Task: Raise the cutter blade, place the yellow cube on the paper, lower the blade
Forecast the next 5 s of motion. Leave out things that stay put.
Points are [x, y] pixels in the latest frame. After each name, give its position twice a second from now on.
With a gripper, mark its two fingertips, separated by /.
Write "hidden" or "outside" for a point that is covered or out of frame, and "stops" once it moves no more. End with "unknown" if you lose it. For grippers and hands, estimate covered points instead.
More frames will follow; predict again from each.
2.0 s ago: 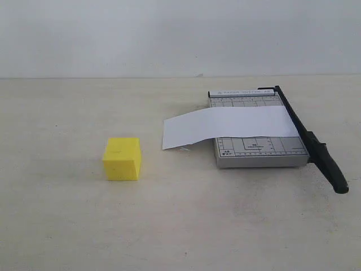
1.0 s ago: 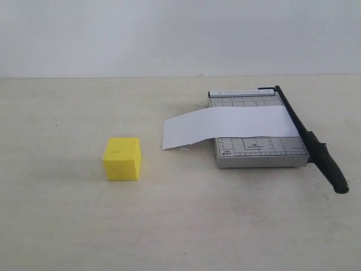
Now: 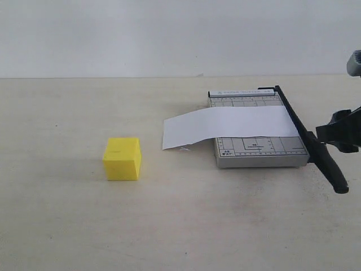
black cutter blade arm: [313, 143] [313, 143] [313, 143] [313, 143] [313, 143] [320, 121] [320, 108] stops
robot's right gripper: [338, 119]/outside outside [343, 151]/outside [341, 165]/outside [346, 164]/[359, 165] [360, 125]/outside outside outside outside outside outside

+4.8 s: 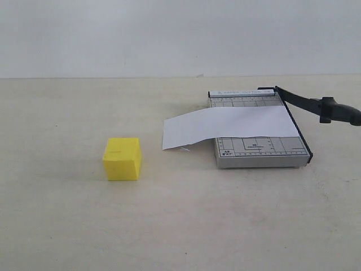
white paper strip: [230, 124] [230, 124] [230, 124] [230, 124] [230, 124] [231, 124] [233, 123] [234, 122] [235, 122] [243, 124] [248, 123]
robot's left gripper: outside outside [100, 61]/[102, 60] [227, 101]/[229, 101] [240, 120]/[241, 120] [255, 129]/[257, 129] [262, 130]/[264, 131] [267, 80]/[269, 80] [240, 126]/[241, 126] [250, 128]/[252, 128] [257, 123]/[259, 124]

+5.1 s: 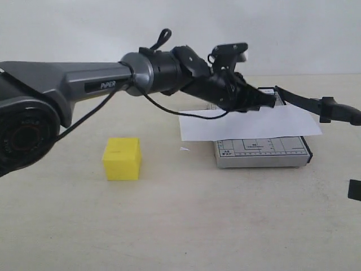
yellow cube: [122, 159] [122, 159] [122, 159] [123, 159] [126, 158] [170, 99] [232, 95] [242, 110] [241, 113] [240, 114] [240, 111]
robot's left gripper: [259, 106]/[261, 106] [184, 72]/[187, 72] [118, 129]/[138, 132] [110, 139]/[158, 144] [118, 150]/[149, 151] [122, 91]/[155, 96] [236, 81]/[258, 92] [237, 97]/[257, 111] [236, 99]/[256, 113] [234, 100]/[257, 116] [243, 34]/[245, 35]

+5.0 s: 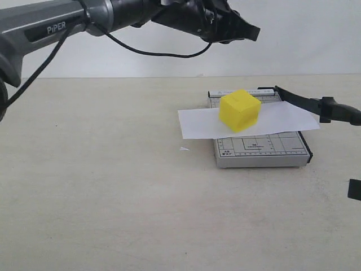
robot's left gripper: [243, 34]/[245, 35] [147, 70]/[149, 71] outside outside outside outside outside outside stops
robot's right gripper: outside outside outside outside outside outside outside outside outside [353, 92]/outside outside

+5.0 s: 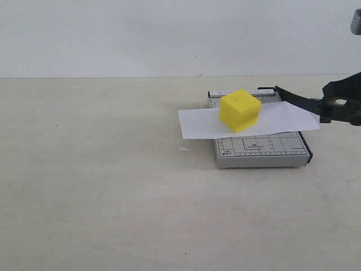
white paper strip: [247, 121] [247, 121] [247, 121] [239, 121] stops
black cutter blade arm: [320, 108] [319, 122] [316, 134] [315, 139] [314, 140] [314, 141] [312, 145] [313, 143] stops
robot's right gripper: outside [357, 126]/outside [346, 153]/[359, 153] [341, 162]/[354, 163] [341, 163]/[353, 164] [339, 167]/[352, 167] [335, 174]/[354, 174] [358, 180]/outside outside outside outside

